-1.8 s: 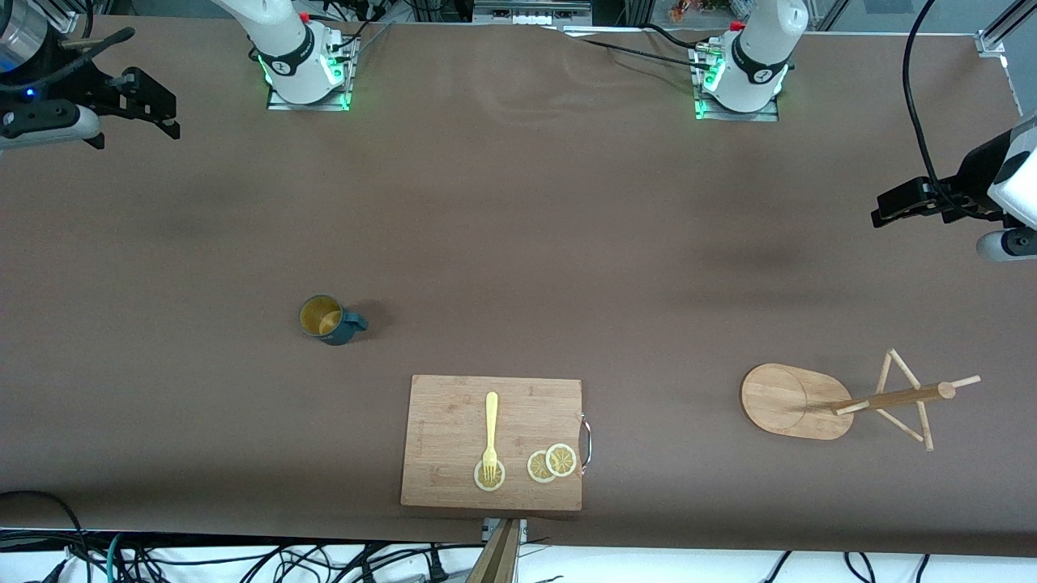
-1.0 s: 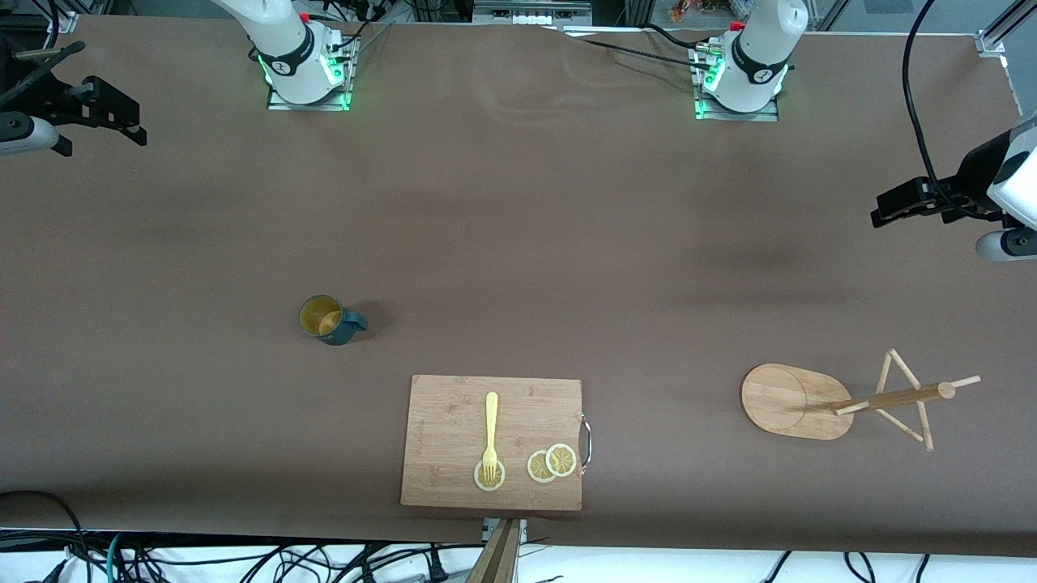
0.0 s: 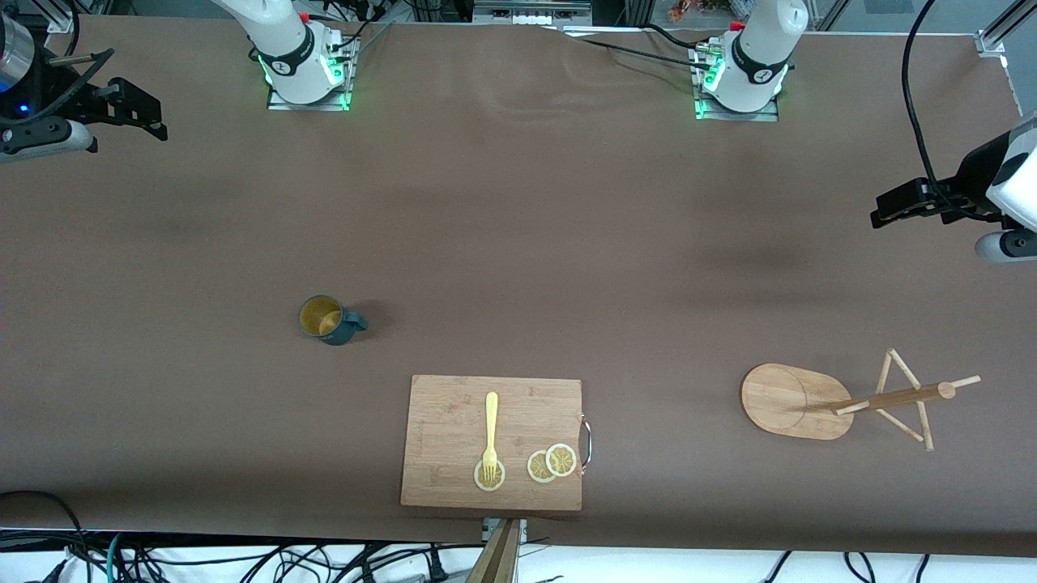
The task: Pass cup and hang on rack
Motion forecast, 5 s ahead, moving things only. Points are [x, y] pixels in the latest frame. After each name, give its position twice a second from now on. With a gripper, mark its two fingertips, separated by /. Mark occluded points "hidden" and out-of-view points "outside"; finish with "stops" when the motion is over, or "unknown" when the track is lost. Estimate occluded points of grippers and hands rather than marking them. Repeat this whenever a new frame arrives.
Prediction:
teal mug with yellow interior: [330, 319] [330, 319] [330, 319] [330, 319] [331, 319] [332, 320] [333, 320] [347, 322] [408, 307] [508, 258] [566, 229]
robot's right gripper: [97, 145]/[162, 135] [111, 160]/[173, 149] [163, 231]/[218, 221] [233, 301]/[281, 292] [249, 335]/[295, 327] [269, 336]/[308, 330] [288, 332]/[313, 328] [299, 330]/[313, 328] [366, 318]/[368, 318] [483, 262]/[485, 262] [550, 220]/[552, 220]

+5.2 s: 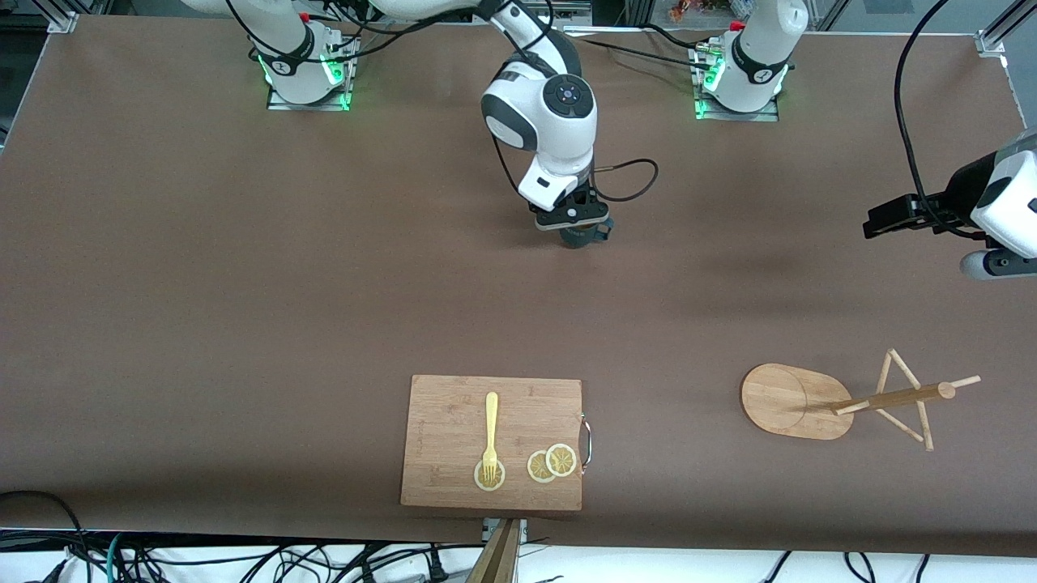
teal mug with yellow interior: [582, 225] [588, 236] [588, 235] [588, 235] [588, 235] [588, 235] [587, 234] [586, 234] [585, 233] [595, 232] [672, 259]
robot's left gripper: [867, 230]/[929, 226] [836, 229]/[898, 230] [794, 205]/[837, 242] [739, 213]/[744, 265] [680, 236]/[672, 281] [648, 241]/[640, 282] [619, 240]/[613, 277] [611, 226]/[604, 263] [601, 232]/[597, 254] [605, 232]/[603, 241] [679, 247]/[676, 257]
robot's right gripper: [560, 223]/[562, 223] [564, 236]/[576, 235] [544, 230]/[574, 229] [402, 234]/[457, 248] [253, 204]/[312, 214] [156, 132]/[217, 139] [138, 151]/[200, 157] [111, 153]/[178, 159] [81, 152]/[152, 158] stops

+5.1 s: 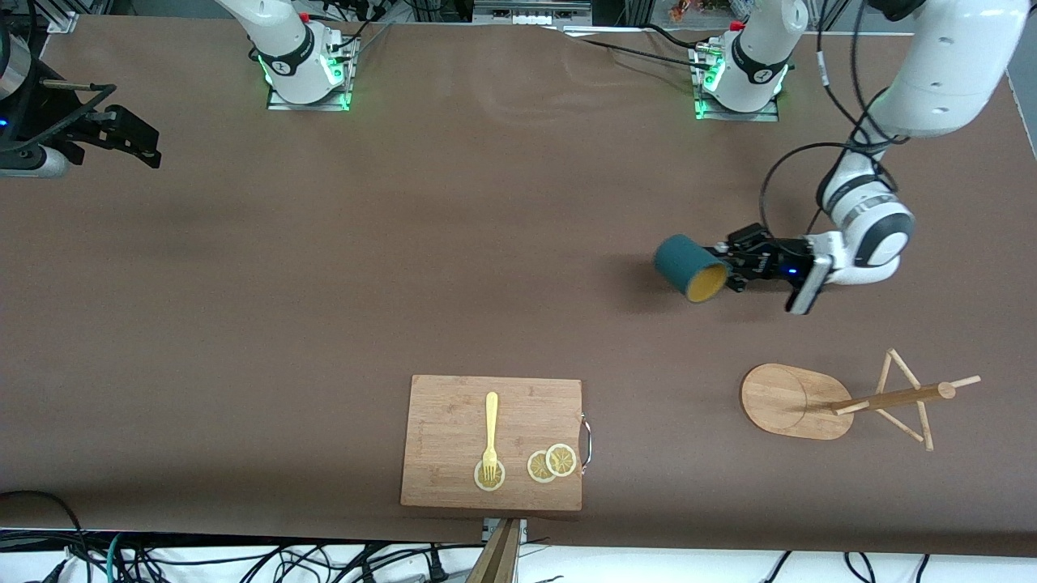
teal mug with yellow interior: [693, 267] [819, 294] [862, 322] [879, 346] [881, 361] [880, 370] [881, 365] stops
robot's left gripper: [705, 253]/[701, 263] [823, 272]/[814, 279] [865, 298]/[852, 302] [885, 320]/[871, 321] [901, 338]/[887, 339] [922, 341]/[886, 344] [919, 315]/[865, 320] [880, 235]/[844, 244] [879, 175]/[885, 198] [861, 215]/[914, 240] [900, 211]/[965, 223]

